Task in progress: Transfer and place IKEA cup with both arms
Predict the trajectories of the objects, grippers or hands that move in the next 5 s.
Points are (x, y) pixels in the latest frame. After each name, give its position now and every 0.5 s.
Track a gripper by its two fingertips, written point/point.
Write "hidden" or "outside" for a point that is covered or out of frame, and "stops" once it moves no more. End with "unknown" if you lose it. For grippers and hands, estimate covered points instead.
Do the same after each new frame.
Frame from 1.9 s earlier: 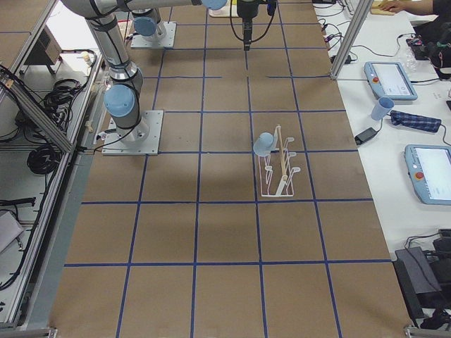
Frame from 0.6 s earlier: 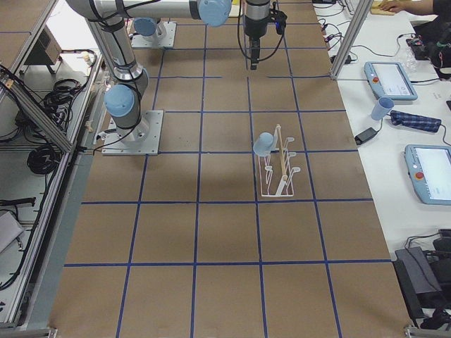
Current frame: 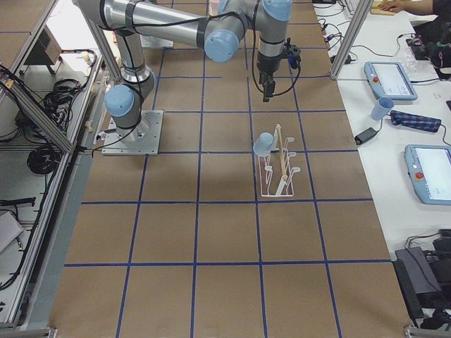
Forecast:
light blue cup: (264, 144) (264, 144) (264, 144) (264, 144) (264, 144) (264, 144) (264, 144) (263, 140) (263, 130) (256, 103) (248, 77)
robot's right gripper: (264, 87)/(268, 104) (269, 111)/(273, 128) (267, 124)/(270, 141) (264, 130)/(267, 148) (264, 133)/(267, 150) (264, 133)/(266, 150) (264, 136)/(266, 149) (265, 134)/(267, 147) (264, 123)/(266, 136) (257, 98)/(260, 110) (248, 70)/(250, 82)

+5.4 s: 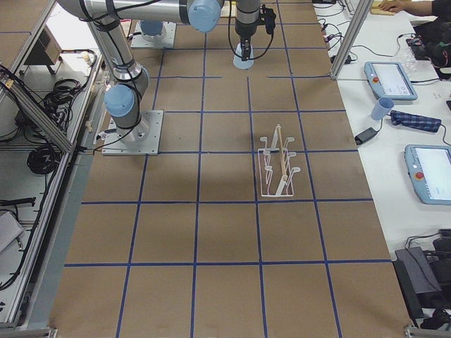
robot's left gripper: outside (235, 0)/outside (238, 1)/outside outside outside outside outside outside outside outside outside
robot's right gripper: (244, 50)/(245, 63) (233, 21)/(233, 37) outside/(228, 7) outside outside outside stops

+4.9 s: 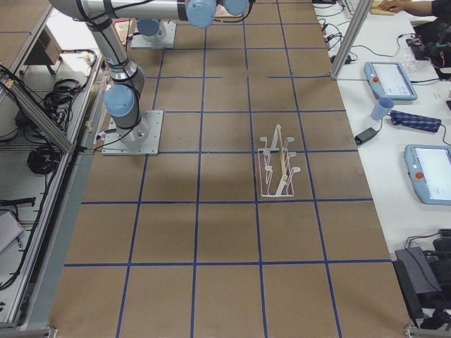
robot's left gripper: outside outside outside (231, 3)/(231, 3) (229, 3)/(229, 3) outside outside outside (232, 2)/(232, 2) stops
robot's right gripper: outside outside outside (245, 9)/(241, 30) (244, 40)/(242, 56) (245, 51)/(243, 65) (250, 47)/(248, 61) stops

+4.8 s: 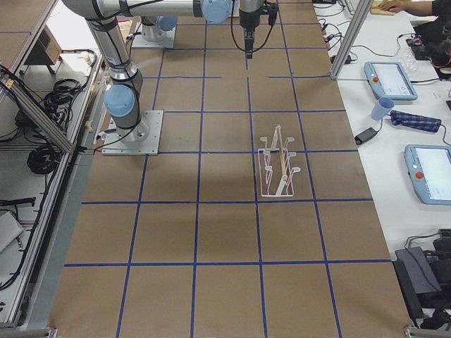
robot's left gripper: (232, 5)/(232, 6) (232, 5)/(231, 7) (233, 2)/(232, 7) (234, 2)/(232, 6) outside/(232, 2) outside outside outside outside stops

